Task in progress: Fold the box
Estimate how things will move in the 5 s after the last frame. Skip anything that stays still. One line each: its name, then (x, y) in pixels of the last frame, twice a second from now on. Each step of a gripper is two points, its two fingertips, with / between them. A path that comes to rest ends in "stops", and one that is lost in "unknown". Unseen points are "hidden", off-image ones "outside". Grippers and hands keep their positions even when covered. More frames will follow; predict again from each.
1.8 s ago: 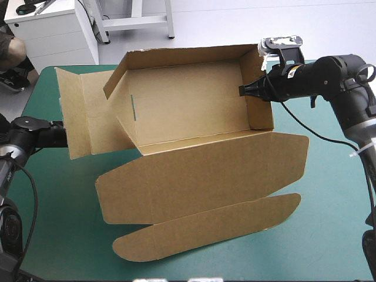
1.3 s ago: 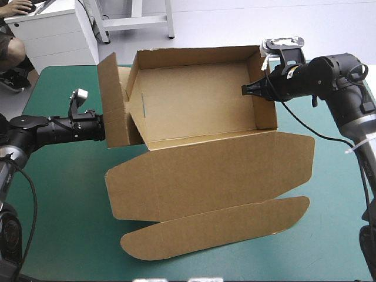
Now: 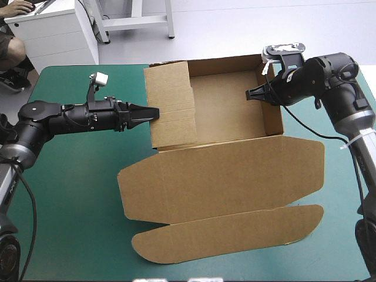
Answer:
left gripper: (159, 111)/(159, 116) (161, 113)/(160, 117) (162, 114)/(157, 117) (154, 114)/(148, 116) (151, 115)/(146, 116) (153, 112)/(149, 114) (156, 107)/(154, 110) (159, 101)/(158, 105) (152, 109)/(152, 114) (160, 113)/(160, 117) (168, 111)/(163, 114)
right gripper: (262, 98)/(266, 98) (256, 103)/(260, 103) (253, 106)/(256, 106) (254, 106)/(258, 106) (256, 107)/(259, 107) stops

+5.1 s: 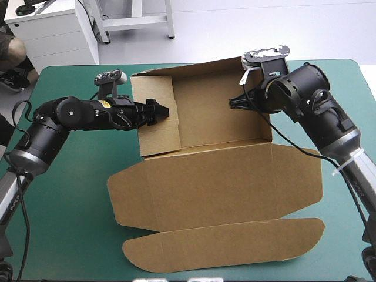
brown cardboard box: (214, 163) (217, 163) (211, 168) (210, 181) (206, 190) (204, 190) (203, 189) (203, 189) (203, 189) (203, 189) (222, 177)
left gripper: (169, 112)/(160, 114) (158, 114)/(151, 115) (150, 118)/(145, 118) (156, 130)/(152, 130) (158, 139)/(154, 139) (159, 139)/(148, 138) (167, 131)/(146, 129) (144, 129)/(119, 125) (120, 128)/(90, 121) (75, 177)/(44, 172) (58, 201)/(26, 196)
right gripper: (256, 109)/(260, 109) (258, 108)/(262, 108) (254, 113)/(258, 113) (252, 126)/(255, 126) (249, 137)/(252, 137) (241, 140)/(254, 139) (228, 139)/(260, 136) (239, 131)/(272, 128) (250, 123)/(284, 120) (240, 133)/(271, 131) (259, 130)/(283, 128)

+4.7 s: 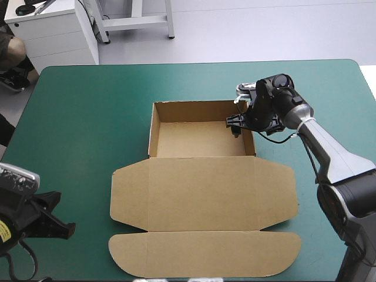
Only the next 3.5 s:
brown cardboard box: (203, 189) (233, 170) (263, 151) (292, 133) (331, 151) (338, 155) stops
left gripper: (59, 196)/(26, 191) (58, 204)/(25, 200) (57, 213)/(24, 208) (56, 222)/(24, 217) (54, 221)/(22, 216) (54, 221)/(22, 216) (55, 214)/(22, 210) (61, 218)/(26, 214)
right gripper: (236, 137)/(266, 135) (272, 125)/(293, 123) (308, 113)/(321, 112) (344, 101)/(348, 101) outside outside (335, 118)/(373, 120) (316, 153)/(351, 152)

